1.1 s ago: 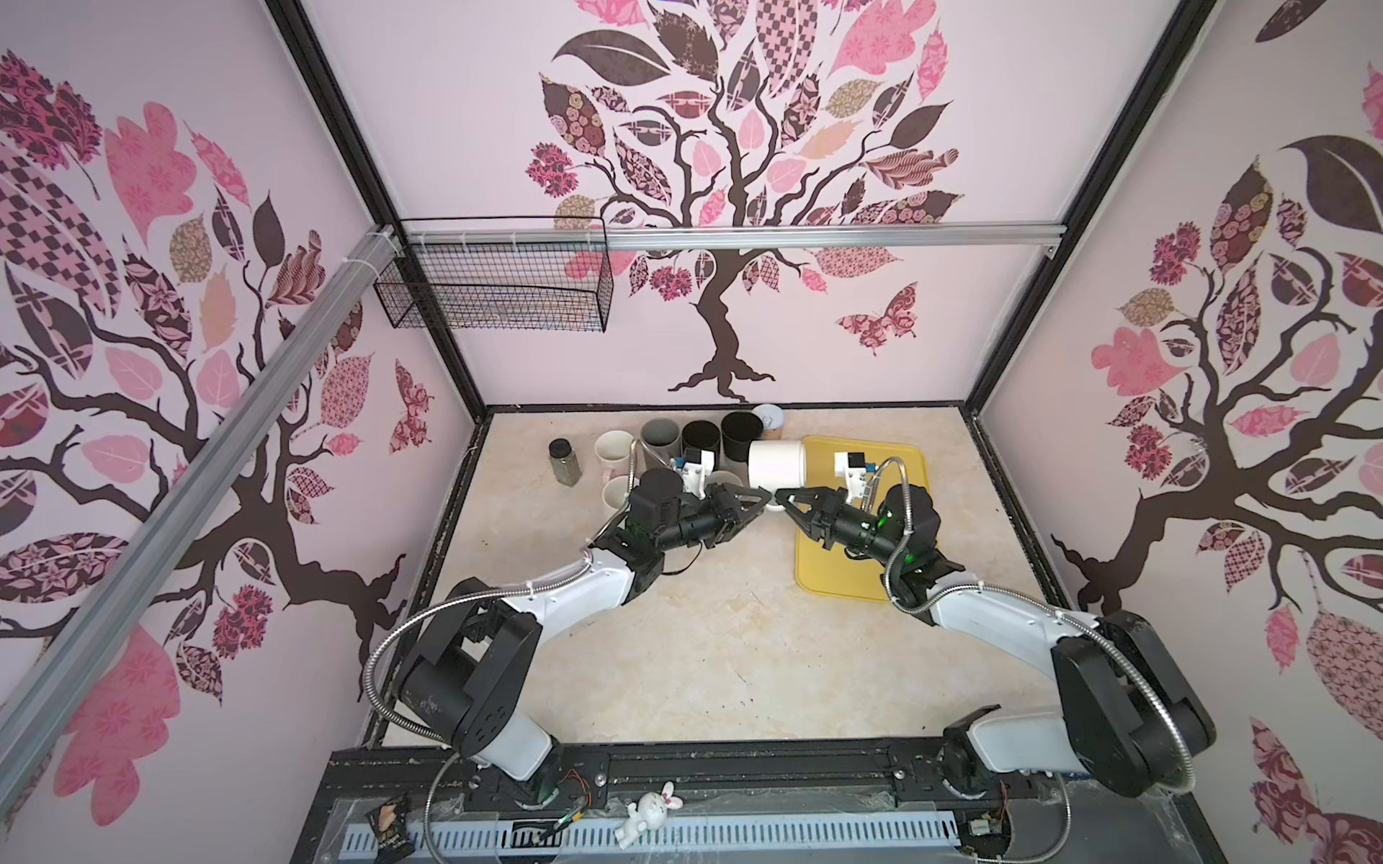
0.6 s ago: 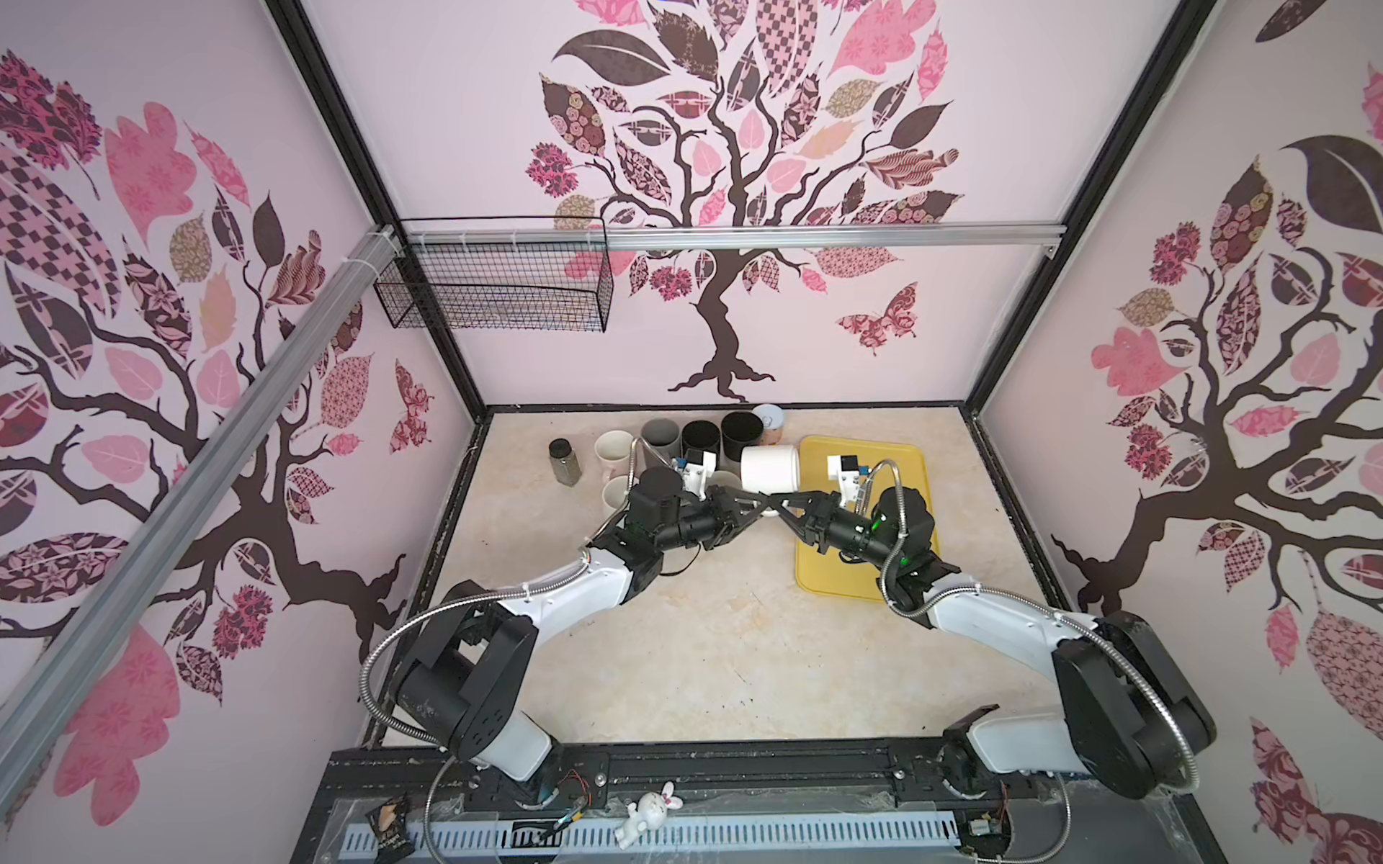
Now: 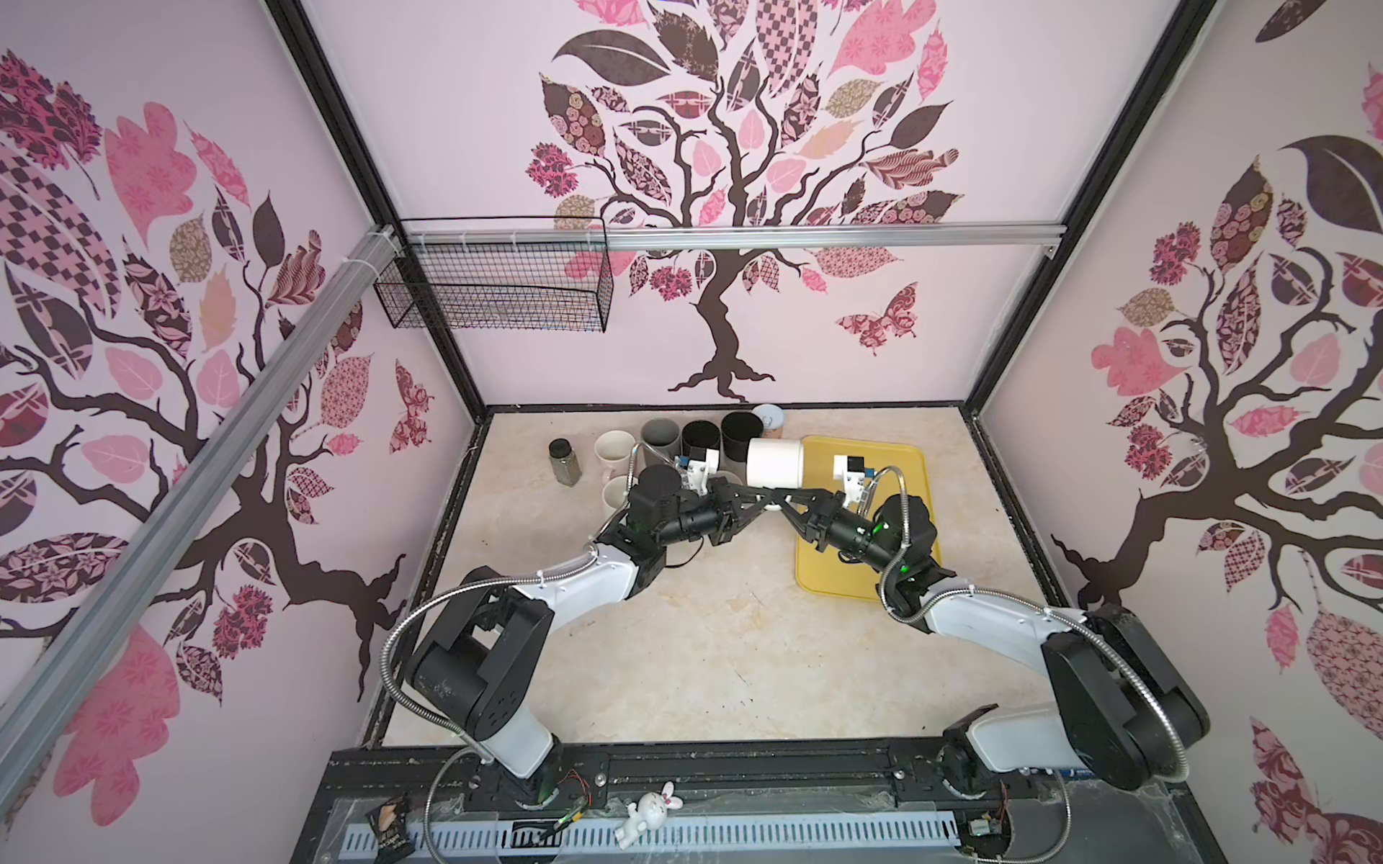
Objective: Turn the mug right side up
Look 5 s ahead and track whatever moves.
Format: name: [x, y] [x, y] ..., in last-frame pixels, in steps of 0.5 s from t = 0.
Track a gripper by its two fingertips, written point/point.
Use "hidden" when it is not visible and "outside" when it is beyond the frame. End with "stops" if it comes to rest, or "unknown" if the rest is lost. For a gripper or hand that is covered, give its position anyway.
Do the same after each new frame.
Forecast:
left gripper: [771, 495]/[765, 508] [772, 498]/[769, 510] [773, 502]/[773, 513] [774, 504]/[772, 513] [774, 505]/[769, 512] [774, 505]/[766, 510] [783, 464]/[776, 484] [702, 440]/[698, 466] [594, 476]/[600, 507] [575, 518]/[586, 550] [581, 521]/[590, 557]
right gripper: [776, 495]/[784, 510] [787, 503]/[800, 521] [799, 512]/[815, 533] [812, 513]/[829, 536] [827, 512]/[841, 537] [841, 510]/[854, 538] [862, 502]/[869, 535] [896, 489]/[889, 529] [912, 497]/[899, 533] [898, 519]/[888, 556] [885, 513]/[879, 550]

